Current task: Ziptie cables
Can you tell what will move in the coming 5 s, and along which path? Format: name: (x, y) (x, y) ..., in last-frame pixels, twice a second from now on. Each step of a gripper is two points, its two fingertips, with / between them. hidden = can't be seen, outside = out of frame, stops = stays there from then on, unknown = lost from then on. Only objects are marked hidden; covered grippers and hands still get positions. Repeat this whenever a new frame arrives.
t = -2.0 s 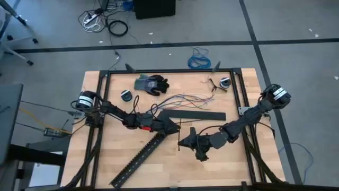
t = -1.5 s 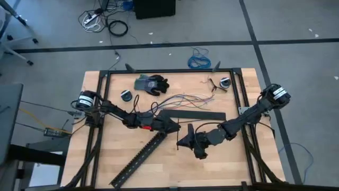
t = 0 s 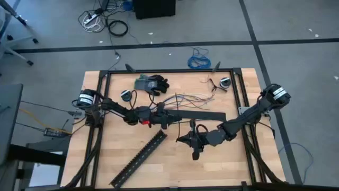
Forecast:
black zip tie: (179, 118) (180, 118) (182, 118) (183, 119) (183, 121) (181, 123) (179, 125) (177, 127) (175, 132) (173, 136) (172, 140)
left gripper: (182, 118)/(182, 119) (182, 114)/(182, 115) (183, 112)/(183, 113) (185, 111)/(185, 112) (186, 111)/(186, 112) (183, 114)/(183, 115) (180, 117)/(180, 118) (176, 120)/(176, 121) (174, 124)/(174, 125) (171, 128)/(171, 129) (169, 130)/(169, 131)
right gripper: (176, 139)/(176, 140) (178, 139)/(178, 140) (178, 138)/(178, 139) (177, 138)/(177, 139) (177, 137)/(177, 138) (177, 135)/(177, 136) (178, 132)/(178, 133) (178, 131)/(178, 132) (177, 138)/(177, 139) (176, 145)/(176, 146) (175, 150)/(176, 151)

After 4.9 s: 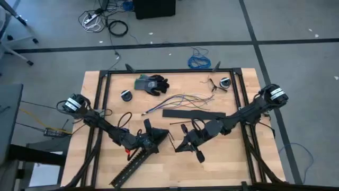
right gripper: (175, 150)/(175, 151) (176, 148)/(176, 149) (177, 146)/(177, 147) (175, 147)/(175, 148) (174, 147)/(175, 148) (174, 146)/(174, 147) (174, 146)/(174, 147) (173, 146)/(174, 147) stops

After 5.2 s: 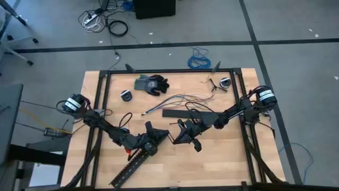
black zip tie: (171, 138) (171, 138) (171, 138) (172, 138) (170, 136) (170, 137) (167, 131) (168, 132) stops
left gripper: (169, 131)/(169, 132) (169, 131)/(169, 132) (169, 131)/(169, 132) (169, 131)/(169, 132) (169, 131)/(169, 132) (168, 131)/(168, 132) (164, 126)/(164, 127) (166, 125)/(166, 126) (168, 122)/(168, 123) stops
right gripper: (173, 143)/(173, 144) (173, 142)/(173, 143) (173, 141)/(174, 142) (173, 141)/(174, 142) (172, 139)/(173, 142) (171, 133)/(174, 139) (172, 125)/(175, 132) (172, 121)/(174, 127) (171, 120)/(173, 126) (171, 122)/(172, 125) (171, 123)/(172, 124)

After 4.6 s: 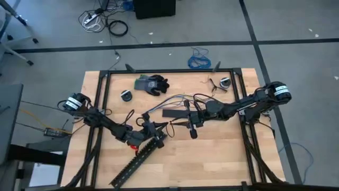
left gripper: (168, 123)/(168, 124) (169, 123)/(169, 124) (170, 123)/(171, 126) (171, 122)/(173, 127) (173, 121)/(174, 126) stops

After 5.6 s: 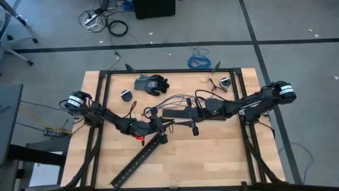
black zip tie: (171, 126) (171, 125) (172, 125) (172, 125) (172, 124) (172, 124) (172, 124) (172, 124) (172, 125) (176, 121) (186, 102)
left gripper: (174, 120)/(174, 122) (174, 120)/(174, 121) (175, 119)/(175, 121) (175, 119)/(175, 120) (174, 119)/(174, 120) (174, 119)/(174, 120) (174, 119)/(174, 120) (174, 119)/(174, 120) (172, 115)/(175, 121) (166, 112)/(173, 119) (160, 108)/(165, 115)
right gripper: (174, 117)/(175, 124) (174, 117)/(175, 124) (174, 117)/(174, 123) (173, 117)/(174, 123) (172, 119)/(173, 121) (174, 118)/(174, 119) (175, 118)/(175, 119) (175, 118)/(175, 119) (174, 118)/(174, 119) (177, 115)/(177, 116) (187, 98)/(187, 99)

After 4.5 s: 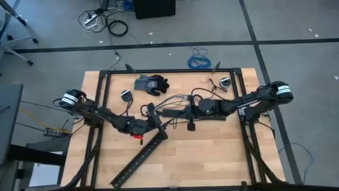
black zip tie: (176, 121) (186, 103) (195, 85) (197, 80) (197, 79) (197, 79) (199, 77) stops
left gripper: (166, 112)/(173, 119) (160, 109)/(165, 115) (153, 105)/(158, 111) (152, 105)/(156, 110) (152, 105)/(156, 110) (152, 105)/(156, 110) (152, 105)/(156, 110) (152, 105)/(157, 111) (153, 107)/(158, 112) (154, 108)/(158, 114) (156, 109)/(158, 116)
right gripper: (176, 116)/(176, 117) (187, 99)/(187, 100) (197, 82)/(197, 83) (199, 79)/(199, 80) (197, 78)/(197, 80) (196, 75)/(195, 81) (198, 71)/(197, 78) (198, 87)/(197, 94) (198, 101)/(197, 107) (185, 115)/(185, 121) (186, 118)/(185, 124)

